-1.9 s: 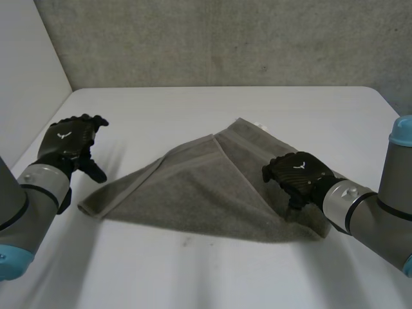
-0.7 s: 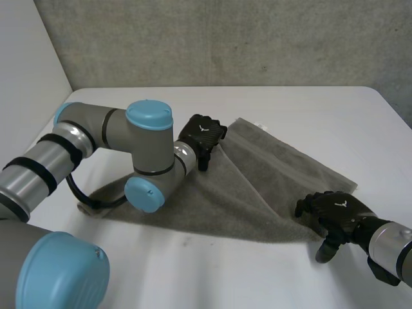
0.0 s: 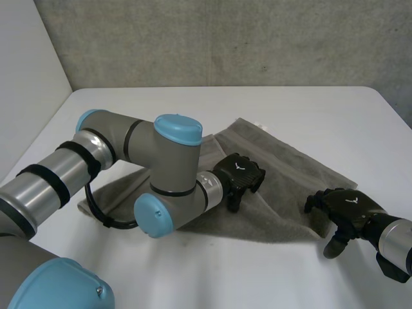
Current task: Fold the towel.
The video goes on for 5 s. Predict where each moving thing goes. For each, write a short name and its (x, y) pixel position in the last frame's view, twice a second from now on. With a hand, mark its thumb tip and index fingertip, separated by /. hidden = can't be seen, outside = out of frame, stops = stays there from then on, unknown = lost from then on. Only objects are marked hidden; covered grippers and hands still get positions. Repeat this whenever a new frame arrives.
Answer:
grey towel: (227, 187) (227, 183) (216, 180) (210, 178) (210, 178) (210, 178) (207, 175) (226, 136) (230, 115) (228, 119) (240, 141)
left robot hand: (233, 209)/(254, 190) (225, 194)/(245, 180) (188, 183)/(209, 161) (166, 176)/(187, 149) (165, 174)/(184, 148) (165, 175)/(183, 150) (161, 169)/(178, 145) (138, 87)/(149, 73) (133, 36)/(142, 28) (134, 71)/(142, 64) (151, 155)/(162, 135)
right robot hand: (329, 254)/(307, 211) (330, 249)/(308, 205) (314, 231)/(293, 184) (305, 218)/(286, 173) (308, 212)/(290, 179) (308, 207)/(292, 183) (306, 179)/(293, 162) (356, 64)/(340, 45) (355, 17)/(342, 7) (330, 55)/(320, 49) (315, 117)/(304, 102)

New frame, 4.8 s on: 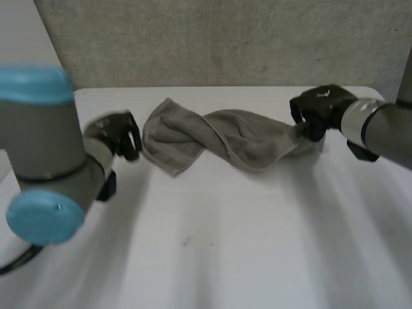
grey towel: (225, 137) (263, 148) (280, 153) (282, 156) (272, 158) (259, 189) (257, 203) (256, 207) (257, 205) (251, 203) (238, 204)
left robot hand: (133, 156)/(140, 149) (176, 152)/(195, 113) (201, 147)/(221, 112) (213, 143)/(228, 134) (158, 135)/(171, 127) (212, 265)/(230, 248) (188, 167)/(212, 132) (201, 187)/(230, 164) (192, 172)/(214, 157) (143, 166)/(159, 157) (94, 194)/(112, 182)
right robot hand: (309, 135)/(298, 122) (325, 91)/(312, 73) (335, 80)/(323, 60) (342, 91)/(330, 71) (343, 97)/(332, 77) (336, 120)/(323, 106) (332, 139)/(321, 126) (326, 155)/(315, 142) (325, 158)/(314, 144) (339, 167)/(327, 153) (353, 184)/(339, 175)

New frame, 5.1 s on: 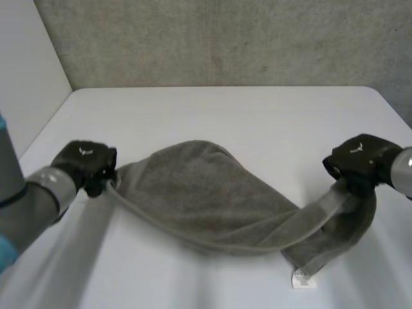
grey towel: (237, 203) (200, 35) (207, 119) (226, 177) (238, 191) (224, 97) (214, 122) (233, 174) (232, 177) (230, 180) (229, 183)
left robot hand: (97, 192)/(113, 180) (36, 14)/(42, 4) (87, 121)/(95, 107) (92, 176)/(108, 158) (97, 172)/(112, 156) (82, 18)/(91, 8) (111, 122)/(120, 109) (79, 192)/(92, 171) (91, 173)/(101, 141) (104, 155)/(111, 110) (118, 152)/(126, 100)
right robot hand: (351, 186)/(337, 178) outside (323, 165)/(310, 148) (372, 166)/(358, 150) (390, 168)/(374, 154) (383, 8)/(370, 0) (330, 134)/(319, 121) (407, 164)/(391, 145) (393, 152)/(379, 122) (378, 140)/(367, 100) (362, 145)/(348, 96)

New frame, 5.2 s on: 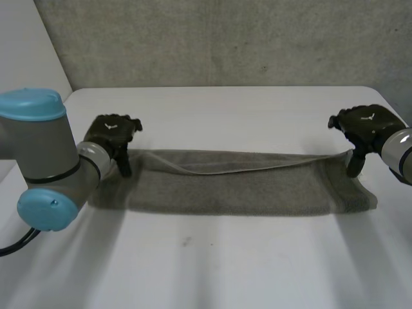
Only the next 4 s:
grey towel: (229, 183) (229, 183) (229, 183) (230, 183) (230, 184) (226, 187) (219, 191) (221, 191) (200, 191)
left robot hand: (126, 174)/(140, 128) (138, 194)/(153, 164) (138, 182)/(152, 136) (133, 183)/(147, 132) (129, 184)/(143, 128) (136, 185)/(151, 127) (151, 186)/(168, 127) (149, 190)/(165, 128) (124, 185)/(135, 122)
right robot hand: (352, 174)/(331, 126) (331, 188)/(313, 164) (339, 197)/(315, 154) (290, 182)/(266, 147) (240, 167)/(217, 141) (244, 183)/(221, 150) (284, 219)/(261, 169) (277, 196)/(259, 167) (175, 223)/(151, 194)

